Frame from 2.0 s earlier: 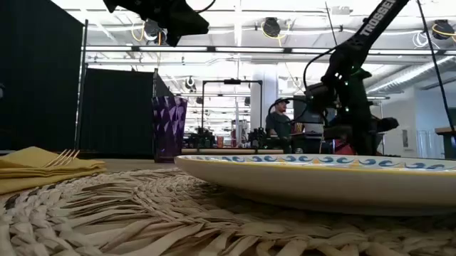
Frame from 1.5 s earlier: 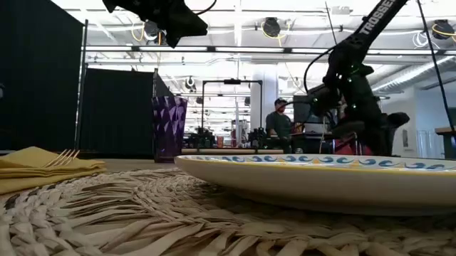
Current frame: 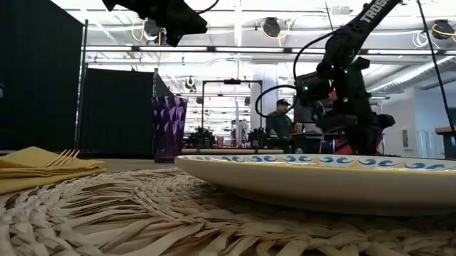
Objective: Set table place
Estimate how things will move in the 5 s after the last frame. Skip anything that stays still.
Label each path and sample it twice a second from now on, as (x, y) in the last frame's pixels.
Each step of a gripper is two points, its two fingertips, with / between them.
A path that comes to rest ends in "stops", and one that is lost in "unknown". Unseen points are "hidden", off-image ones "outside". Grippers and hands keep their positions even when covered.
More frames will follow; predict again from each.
gold knife: hidden hidden hidden hidden hidden (343, 132) (398, 97) hidden hidden (447, 149) hidden
right gripper: (361, 164)/(372, 162) (347, 163)/(356, 162) (334, 163)/(340, 161) (335, 164)/(341, 163) (337, 164)/(341, 163) (344, 138)/(347, 137) (396, 99)/(400, 98) outside outside outside outside

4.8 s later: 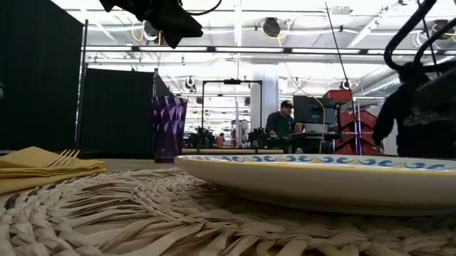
left gripper: (172, 48)/(175, 48) (172, 48)/(175, 48) (172, 48)/(175, 48) (171, 50)/(174, 50) (171, 50)/(174, 50) (174, 41)/(177, 41) (180, 22)/(184, 22) (178, 14)/(182, 14) (177, 6)/(180, 7) (176, 1)/(180, 2) (176, 1)/(180, 2)

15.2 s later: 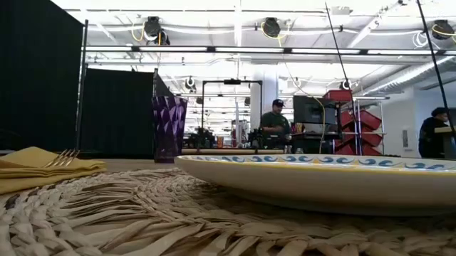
purple faceted cup: (169, 129) (169, 129) (169, 129) (169, 129) (169, 129) (169, 129) (170, 129) (175, 129) (183, 129) (190, 129) (195, 129)
left gripper: outside outside outside outside (167, 89)/(171, 86) (163, 97)/(168, 95) (161, 97)/(164, 95) (162, 102)/(166, 100) (166, 116)/(169, 114) (168, 127)/(172, 125) (170, 124)/(173, 123)
right gripper: outside outside (244, 9)/(245, 15) (247, 52)/(250, 57) (238, 65)/(240, 70) (236, 71)/(239, 76) (238, 72)/(241, 77) (239, 70)/(242, 75) (241, 67)/(243, 72) stops

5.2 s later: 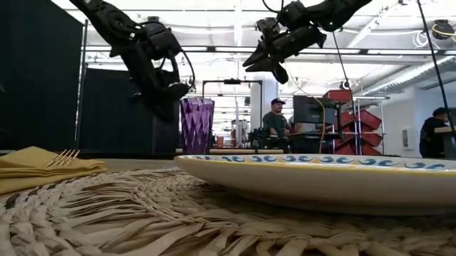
purple faceted cup: (197, 129) (200, 128) (203, 128) (203, 128) (203, 128) (204, 128) (206, 127) (214, 121) (257, 85) (325, 67) (381, 96)
left gripper: (170, 123)/(174, 122) (177, 120)/(180, 118) (174, 118)/(177, 116) (167, 109)/(170, 108) (165, 105)/(168, 103) (165, 105)/(168, 103) (164, 105)/(168, 103) (164, 104)/(167, 102) (164, 97)/(167, 95) (163, 89)/(167, 87) (163, 88)/(167, 87)
right gripper: (243, 65)/(246, 70) (243, 65)/(246, 70) (238, 69)/(241, 74) (222, 81)/(225, 88) (212, 91)/(219, 100) (213, 98)/(221, 108) (219, 110)/(226, 118) (231, 112)/(234, 114) (265, 76)/(266, 78) (332, 54)/(333, 56) (379, 81)/(382, 83)

